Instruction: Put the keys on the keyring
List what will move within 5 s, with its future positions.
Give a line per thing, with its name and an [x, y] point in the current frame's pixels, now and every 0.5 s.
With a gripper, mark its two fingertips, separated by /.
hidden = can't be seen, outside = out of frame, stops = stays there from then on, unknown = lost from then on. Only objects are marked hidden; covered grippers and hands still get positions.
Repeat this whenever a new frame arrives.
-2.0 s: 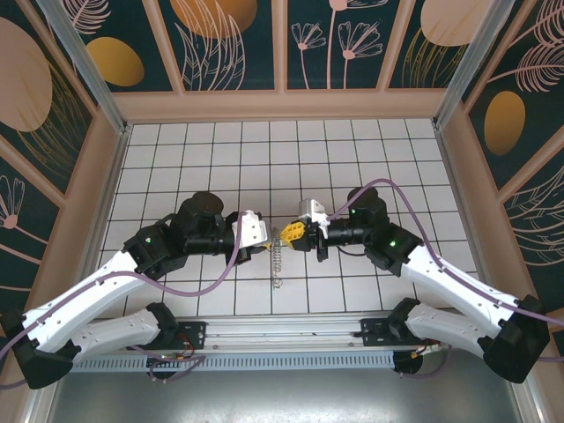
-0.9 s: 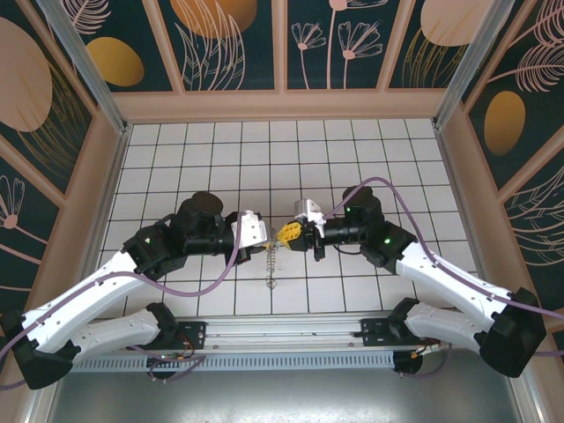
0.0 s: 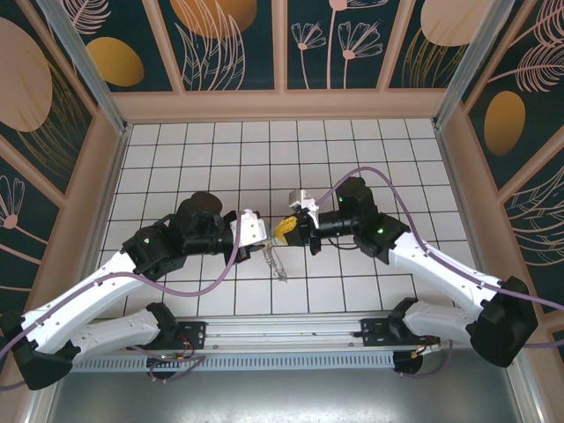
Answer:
robot's left gripper: [269, 237]/[269, 237] [269, 236]/[269, 236] [271, 236]/[271, 236] [274, 233]/[274, 233] [275, 232]/[275, 232] [276, 231]/[276, 231] [277, 229]/[278, 230] stops
robot's right gripper: [276, 233]/[276, 233] [278, 235]/[278, 232] [289, 235]/[291, 217] [285, 240]/[286, 222] [281, 239]/[280, 228] [280, 233]/[280, 233] stops

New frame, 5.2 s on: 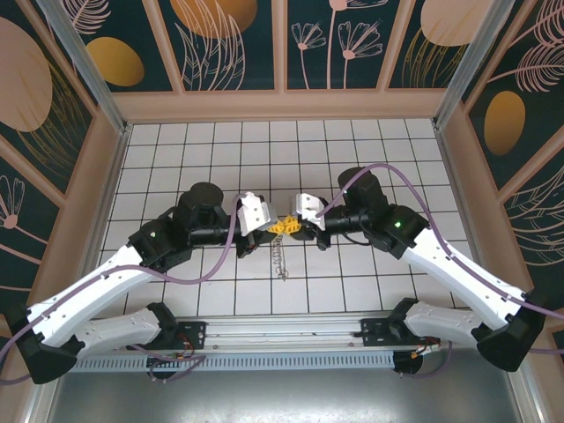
robot's right gripper: [283, 229]/[283, 229] [282, 225]/[282, 225] [283, 226]/[283, 224] [284, 220]/[284, 220] [285, 224]/[285, 224] [284, 225]/[284, 221] [282, 227]/[282, 221] [284, 227]/[284, 219] [285, 224]/[285, 224] [281, 224]/[281, 221] [296, 229]/[298, 213]

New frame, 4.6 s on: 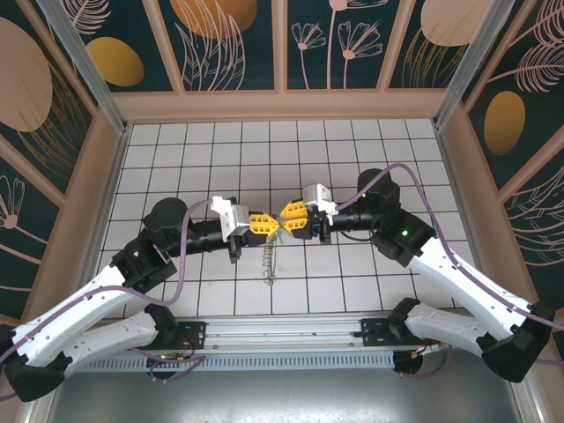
large metal keyring with small rings: [271, 249] [276, 249] [283, 250] [285, 249] [281, 249] [277, 242] [277, 245] [281, 249] [282, 251] [285, 256] [283, 256]
robot's right gripper: [281, 224]/[281, 217] [295, 229]/[296, 214] [288, 233]/[288, 219] [284, 230]/[284, 230] [284, 231]/[284, 231] [281, 227]/[281, 227] [283, 230]/[283, 227] [284, 230]/[284, 225] [293, 234]/[294, 221] [290, 234]/[290, 224] [290, 238]/[290, 224]

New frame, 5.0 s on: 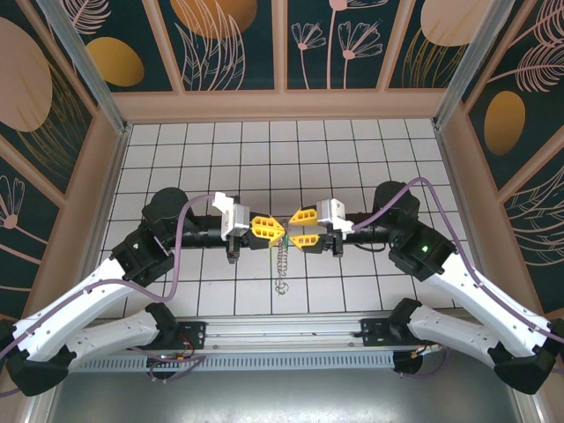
large metal keyring with small rings: [283, 256] [284, 253] [281, 255] [279, 254] [279, 249] [283, 245] [284, 249] [283, 243] [283, 243] [283, 246] [284, 248]
robot's left gripper: [284, 231]/[284, 231] [284, 232]/[284, 232] [284, 233]/[284, 233] [282, 224]/[282, 224] [281, 221]/[281, 221] [284, 224]/[284, 224] [284, 224]/[284, 224] [284, 216]/[284, 219] [286, 220]/[286, 221] stops
robot's right gripper: [290, 238]/[290, 224] [290, 240]/[290, 228] [285, 230]/[285, 230] [287, 235]/[287, 220] [291, 230]/[292, 214] [287, 231]/[286, 217] [285, 227]/[285, 227] [283, 220]/[283, 220] [286, 222]/[286, 222] [285, 229]/[285, 223] [282, 228]/[281, 224]

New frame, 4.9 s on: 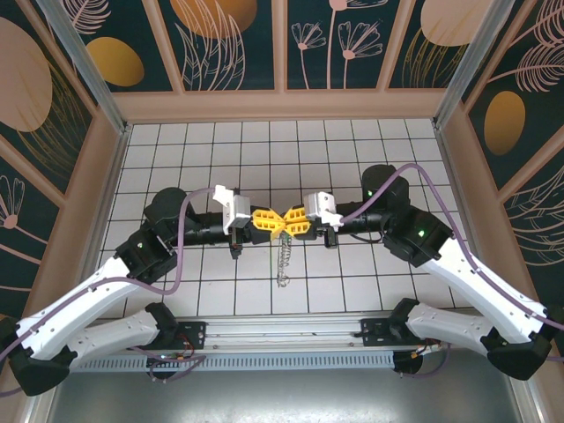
large metal keyring with small rings: [284, 249] [283, 245] [283, 234] [284, 239] [283, 245] [282, 241] [281, 238] [280, 242] [281, 246] [283, 247] [286, 246]
robot's left gripper: [285, 224]/[285, 224] [286, 220]/[286, 220] [287, 212]/[287, 212] [288, 217]/[288, 217] [283, 222]/[283, 222] [285, 216]/[286, 218] [287, 213]/[287, 213] [289, 217]/[289, 217] stops
robot's right gripper: [281, 228]/[281, 224] [284, 222]/[284, 222] [283, 214]/[283, 214] [284, 222]/[284, 216] [281, 229]/[280, 223] [282, 221]/[282, 221] [282, 218]/[282, 218] [285, 223]/[285, 216] [287, 228]/[287, 217] [290, 222]/[290, 222] [284, 218]/[284, 218]

